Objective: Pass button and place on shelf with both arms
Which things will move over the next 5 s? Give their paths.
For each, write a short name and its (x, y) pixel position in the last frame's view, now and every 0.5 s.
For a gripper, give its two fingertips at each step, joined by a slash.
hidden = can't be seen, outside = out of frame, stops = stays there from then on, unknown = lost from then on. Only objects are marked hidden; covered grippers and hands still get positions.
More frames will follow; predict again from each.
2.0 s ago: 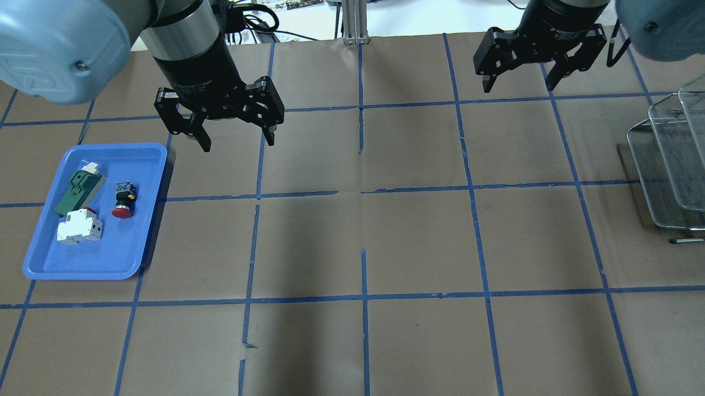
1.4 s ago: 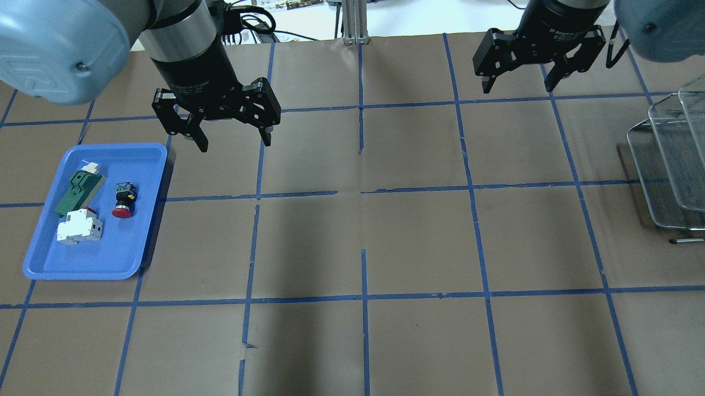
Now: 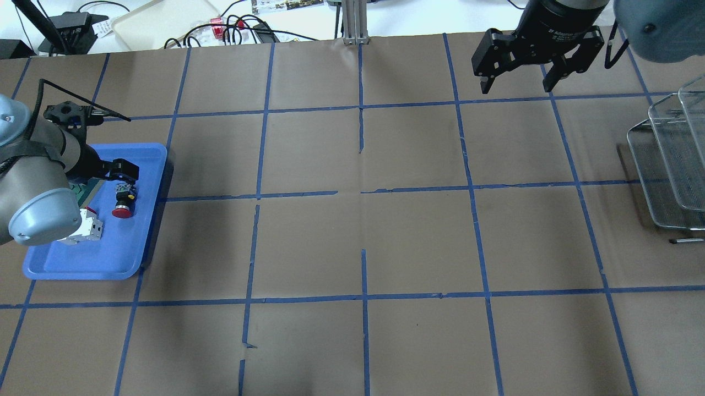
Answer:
red-capped black push button: (125, 199) (125, 199) (125, 199) (125, 199) (125, 199) (125, 199) (125, 199) (124, 199) (122, 201) (111, 174) (111, 111)
robot's left gripper: (88, 181)/(132, 181) (84, 193)/(126, 188) (101, 201)/(139, 198) (106, 205)/(142, 203) (105, 210)/(137, 208) (103, 213)/(134, 210) (105, 210)/(135, 207) (109, 212)/(137, 210) (115, 214)/(132, 213) (104, 188)/(121, 187) (103, 127)/(121, 128)

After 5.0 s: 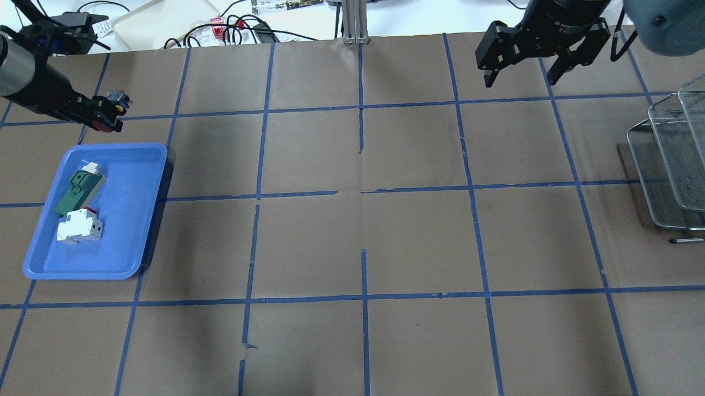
red-capped black push button: (111, 111) (177, 83) (237, 83) (294, 104) (338, 121) stops
robot's left gripper: (103, 127)/(121, 128) (152, 82)/(166, 93) (246, 86)/(251, 105) (309, 108)/(308, 129) (326, 122)/(327, 141) stops
robot's right gripper: (490, 82)/(548, 80) (495, 73)/(553, 74) (495, 63)/(553, 65) (484, 83)/(539, 85) (441, 93)/(491, 109) (383, 86)/(425, 115) (359, 76)/(386, 118) (356, 94)/(377, 136) (353, 98)/(372, 140) (344, 101)/(359, 143) (343, 97)/(354, 140)

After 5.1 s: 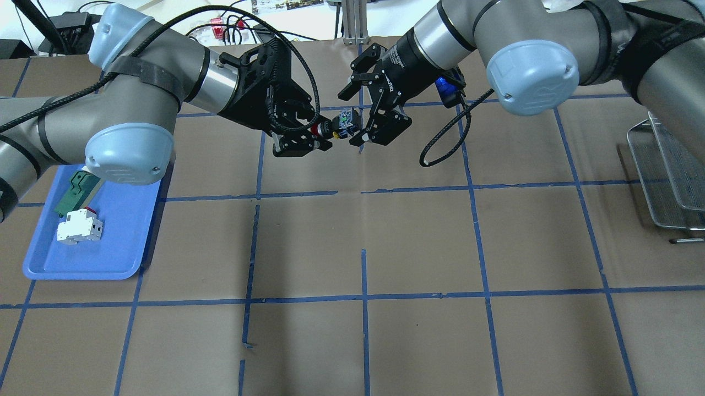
red-capped black push button: (339, 125) (337, 123) (335, 120) (340, 118) (356, 116) (431, 124) (548, 128) (618, 124) hidden hidden hidden
robot's left gripper: (329, 126)/(330, 146) (329, 126)/(330, 146) (329, 119)/(330, 141) (323, 100)/(327, 145) (319, 94)/(326, 139) (299, 79)/(310, 120) (270, 78)/(285, 114) (255, 95)/(276, 124) (238, 102)/(271, 121) (199, 110)/(246, 111) (169, 100)/(222, 99)
robot's right gripper: (342, 100)/(352, 142) (334, 112)/(340, 133) (333, 110)/(338, 131) (332, 110)/(338, 130) (354, 105)/(361, 125) (418, 117)/(432, 134) (536, 121)/(557, 131) (676, 113)/(703, 115) outside outside outside

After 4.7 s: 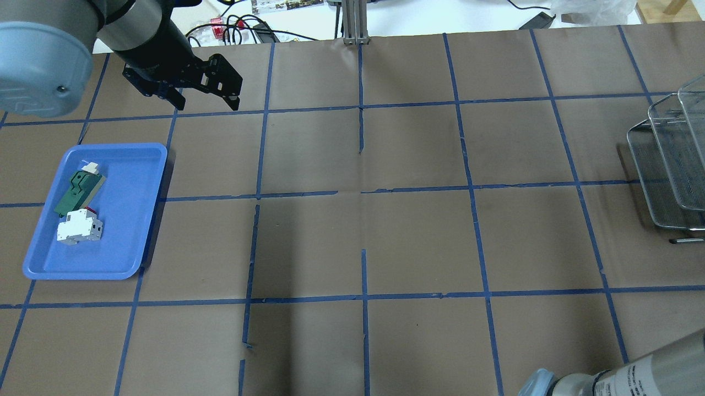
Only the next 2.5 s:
robot's left gripper: (184, 105)/(234, 105) (164, 102)/(219, 100) (165, 106)/(219, 105) (175, 103)/(229, 102) (186, 97)/(241, 98) (185, 96)/(240, 98)
robot's right gripper: outside outside outside (574, 113)/(635, 110) (486, 112)/(546, 112) (487, 116)/(548, 115)

